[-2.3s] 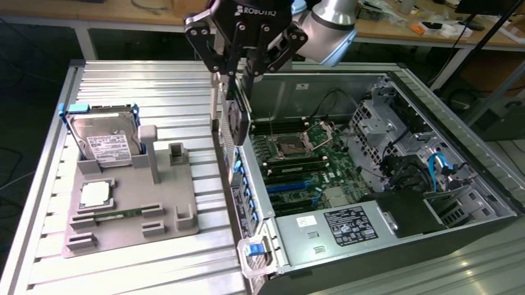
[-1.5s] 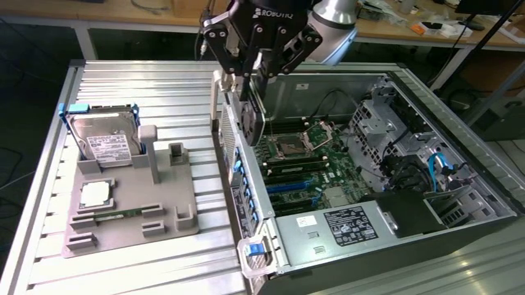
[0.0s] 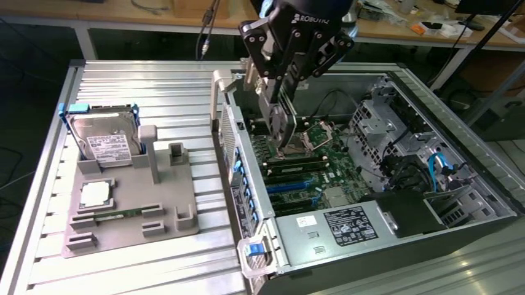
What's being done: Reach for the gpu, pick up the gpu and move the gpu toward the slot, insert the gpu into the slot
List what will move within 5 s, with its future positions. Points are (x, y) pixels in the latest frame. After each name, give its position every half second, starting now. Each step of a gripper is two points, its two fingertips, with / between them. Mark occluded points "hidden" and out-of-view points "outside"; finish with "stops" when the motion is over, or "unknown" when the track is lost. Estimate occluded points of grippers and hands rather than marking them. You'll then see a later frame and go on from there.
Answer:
graphics card with black fan: (275, 104) (283, 104) (291, 105) (299, 104) (307, 104) (315, 104) (322, 103) (330, 103) (338, 101) (346, 100) (351, 99)
gripper: (283, 98)/(271, 98) (294, 99)/(282, 99) (302, 99)/(290, 100) (311, 100)/(300, 101) (318, 101)/(307, 101) (326, 101)/(315, 102) (333, 102)/(322, 103) (342, 102)/(331, 103) (353, 102)/(343, 102) (363, 101)/(353, 102) (370, 101)/(360, 102)

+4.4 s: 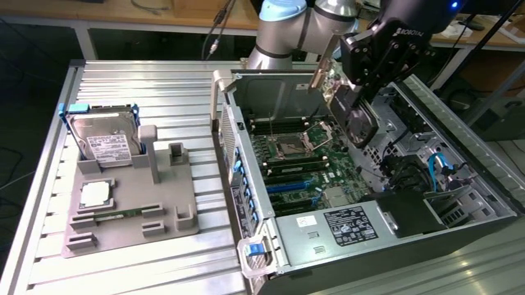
gripper: (361, 102)/(351, 102) (369, 101)/(359, 102) (371, 101)/(361, 102) (371, 101)/(361, 102) (371, 101)/(361, 102) (370, 101)/(361, 102) (370, 101)/(362, 103) (369, 101)/(362, 104) (368, 101)/(362, 105) stops

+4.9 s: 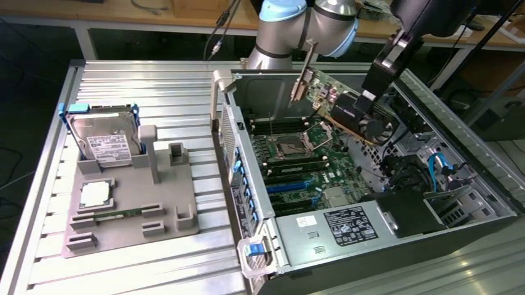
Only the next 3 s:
graphics card with black fan: (345, 106) (344, 107) (343, 109) (342, 111) (340, 115) (339, 120) (338, 126)
gripper: (367, 103)/(363, 108) (366, 104)/(363, 109) (365, 105)/(363, 111) (364, 108)/(363, 115) (363, 111)/(362, 118) (361, 113)/(362, 120) (360, 116)/(361, 123)

